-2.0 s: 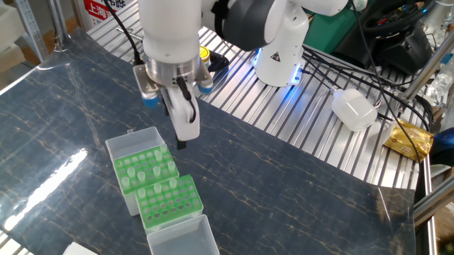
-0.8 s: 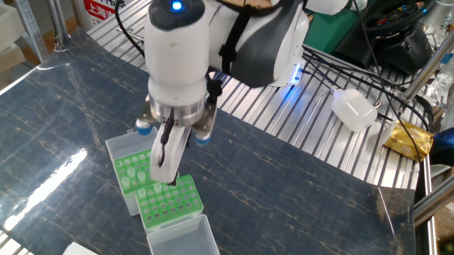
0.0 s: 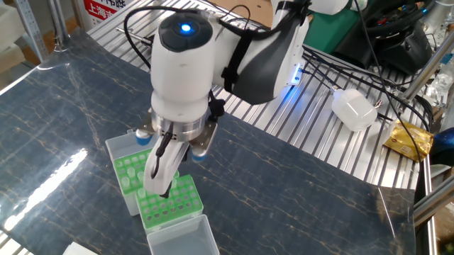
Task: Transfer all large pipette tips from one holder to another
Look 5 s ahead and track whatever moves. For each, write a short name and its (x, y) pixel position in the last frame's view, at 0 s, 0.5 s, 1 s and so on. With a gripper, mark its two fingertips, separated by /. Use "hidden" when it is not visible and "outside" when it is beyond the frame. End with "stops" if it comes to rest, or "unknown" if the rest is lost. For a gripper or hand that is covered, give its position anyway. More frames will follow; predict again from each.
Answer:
gripper: (181, 162)/(167, 193) (181, 169)/(165, 199) (180, 173)/(164, 202) (180, 174)/(163, 204) (180, 174)/(163, 203) (180, 173)/(164, 203) stops

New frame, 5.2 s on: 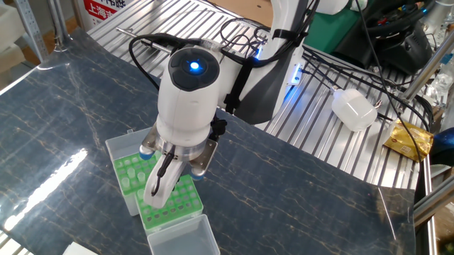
clear pipette tip: (173, 188) (173, 188) (175, 183) (176, 178) (177, 173) (178, 169) (178, 161) (177, 155) (175, 151) (171, 147) (163, 143)
gripper: (181, 171)/(165, 201) (175, 183)/(173, 185) (175, 172)/(174, 175) (177, 161)/(175, 164) (178, 159)/(177, 162) (179, 151)/(178, 154) (178, 141)/(177, 144) (177, 134)/(176, 137) (175, 130)/(175, 133) (173, 128)/(173, 131) (166, 125)/(167, 128)

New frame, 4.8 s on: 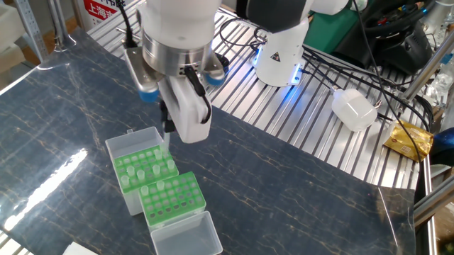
clear pipette tip: (167, 145) (158, 140) (154, 139) (152, 138) (150, 137) (152, 135) (151, 134) (150, 133) (155, 134) stops
gripper: (167, 125)/(169, 128) (156, 120)/(158, 122) (154, 120)/(155, 123) (153, 120)/(154, 123) (149, 119)/(151, 121) (154, 118)/(156, 120) (151, 118)/(153, 120) (153, 117)/(154, 119) (158, 117)/(159, 119) (157, 117)/(158, 119) (154, 117)/(156, 119)

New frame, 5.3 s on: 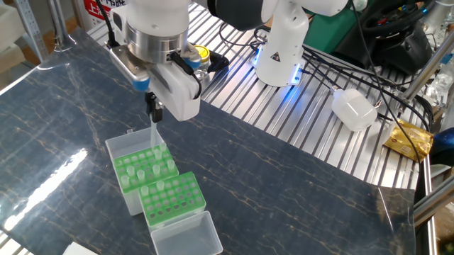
clear pipette tip: (153, 135) (151, 135) (151, 137) (151, 141) (151, 144) (151, 146) (150, 153) (150, 157) stops
gripper: (154, 117)/(156, 119) (151, 117)/(153, 119) (151, 119)/(153, 120) (152, 124)/(154, 126) (151, 128)/(153, 130) (153, 130)/(155, 132) (153, 130)/(155, 132) (153, 130)/(155, 132) (153, 129)/(156, 133) (149, 119)/(168, 145) (159, 123)/(169, 152)

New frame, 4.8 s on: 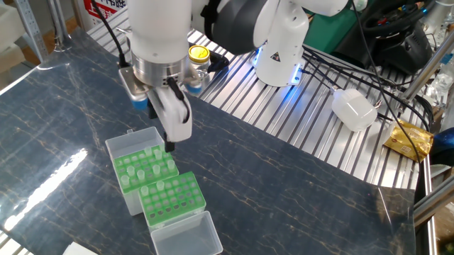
gripper: (155, 120)/(169, 148) (162, 127)/(168, 159) (165, 135)/(162, 168) (165, 143)/(154, 176) (165, 155)/(147, 187) (167, 161)/(146, 191) (167, 164)/(146, 194) (168, 167)/(146, 196) (169, 170)/(148, 200) (170, 174)/(149, 203) (170, 176)/(149, 205)

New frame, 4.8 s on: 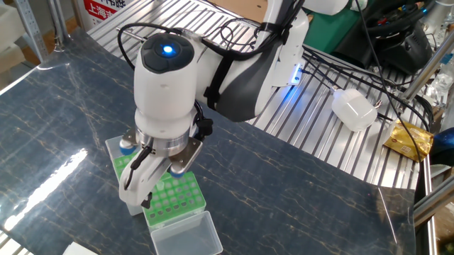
gripper: (170, 175)/(149, 205) (171, 177)/(149, 205) (170, 177)/(149, 206) (170, 177)/(148, 206) (170, 177)/(148, 206) (170, 177)/(148, 206) (170, 177)/(148, 206) (164, 184)/(154, 197) (165, 188)/(163, 190) (166, 186)/(165, 188) (166, 176)/(165, 179)

